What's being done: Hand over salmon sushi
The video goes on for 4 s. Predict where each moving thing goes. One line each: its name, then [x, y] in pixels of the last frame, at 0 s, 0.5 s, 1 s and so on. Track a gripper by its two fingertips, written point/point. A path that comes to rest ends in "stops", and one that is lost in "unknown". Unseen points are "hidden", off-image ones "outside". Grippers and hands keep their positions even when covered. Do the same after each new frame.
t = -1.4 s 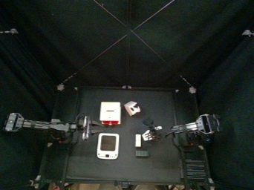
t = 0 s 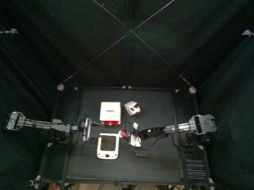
salmon sushi: [123, 134] [118, 135] stops
left gripper: [104, 126]/[103, 136] [113, 127]/[112, 137] [120, 129]/[117, 139] [121, 130]/[119, 140] [121, 131]/[119, 140] [121, 132]/[119, 139] stops
right gripper: [123, 131]/[121, 137] [118, 132]/[117, 138] [118, 133]/[117, 138] [117, 133]/[117, 138] [117, 133]/[116, 138] [117, 133]/[116, 139] [117, 132]/[116, 140] stops

